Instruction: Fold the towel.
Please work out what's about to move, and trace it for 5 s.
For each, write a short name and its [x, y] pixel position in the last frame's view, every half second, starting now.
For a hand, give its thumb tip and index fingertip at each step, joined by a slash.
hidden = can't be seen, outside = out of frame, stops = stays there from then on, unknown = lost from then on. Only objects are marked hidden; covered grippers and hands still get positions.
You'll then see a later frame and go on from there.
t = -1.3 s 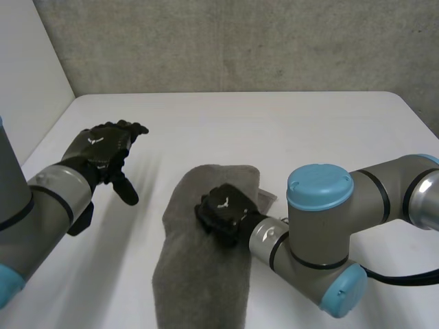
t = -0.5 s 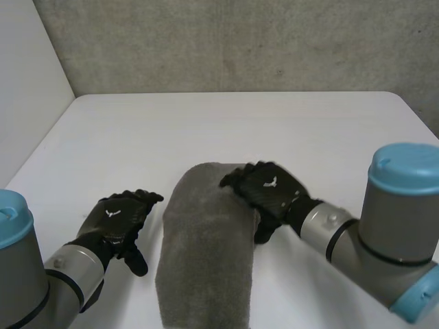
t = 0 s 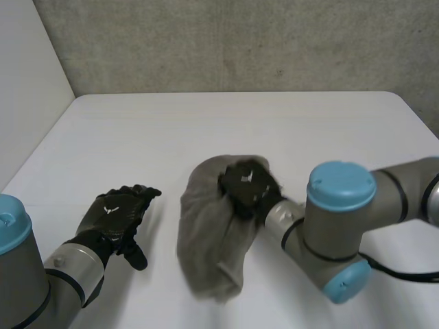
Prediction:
grey towel: [220, 223] [246, 198] [271, 174] [297, 149] [303, 154] [309, 158] [304, 166] [274, 198] [263, 213] [259, 216] [249, 181]
left robot hand: [142, 266]/[159, 193] [161, 235]/[174, 183] [180, 205]/[190, 172] [200, 174]/[205, 161] [210, 189]/[217, 166] [217, 195]/[224, 165] [200, 170]/[206, 146] [168, 195]/[177, 172] [168, 237]/[180, 203] [159, 241]/[171, 198] [146, 195]/[157, 157]
right robot hand: [239, 214]/[222, 189] [268, 172]/[252, 149] [296, 131]/[281, 110] [324, 89]/[311, 70] [333, 101]/[318, 84] [342, 112]/[325, 96] [344, 123]/[329, 106] [329, 158]/[315, 144] [332, 183]/[311, 150] [323, 220]/[303, 175] [321, 188]/[305, 148]

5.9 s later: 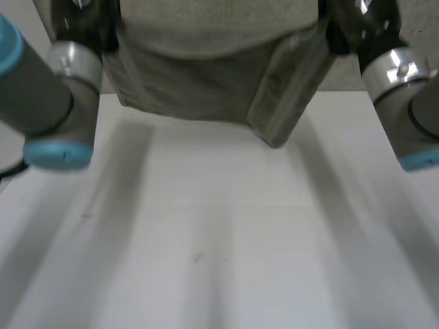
grey towel: [219, 77] [224, 160] [235, 174] [232, 173] [227, 168] [222, 156] [226, 160] [208, 132] [172, 124] [134, 150] [119, 169]
left robot hand: [112, 47]/[119, 27] [125, 183]/[135, 162] [122, 186]/[134, 160] [117, 182]/[127, 158] [111, 183]/[122, 158] [93, 161]/[105, 137] [98, 133]/[110, 115] [100, 96]/[109, 81] [85, 69]/[95, 50] [71, 60]/[86, 38] [61, 61]/[78, 37]
right robot hand: [333, 47]/[322, 22] [316, 185]/[299, 154] [316, 236]/[298, 175] [322, 219]/[313, 178] [334, 202]/[327, 178] [369, 143]/[357, 131] [366, 103]/[352, 90] [351, 86]/[338, 67] [322, 98]/[310, 77] [270, 145]/[260, 122] [248, 168]/[239, 145]

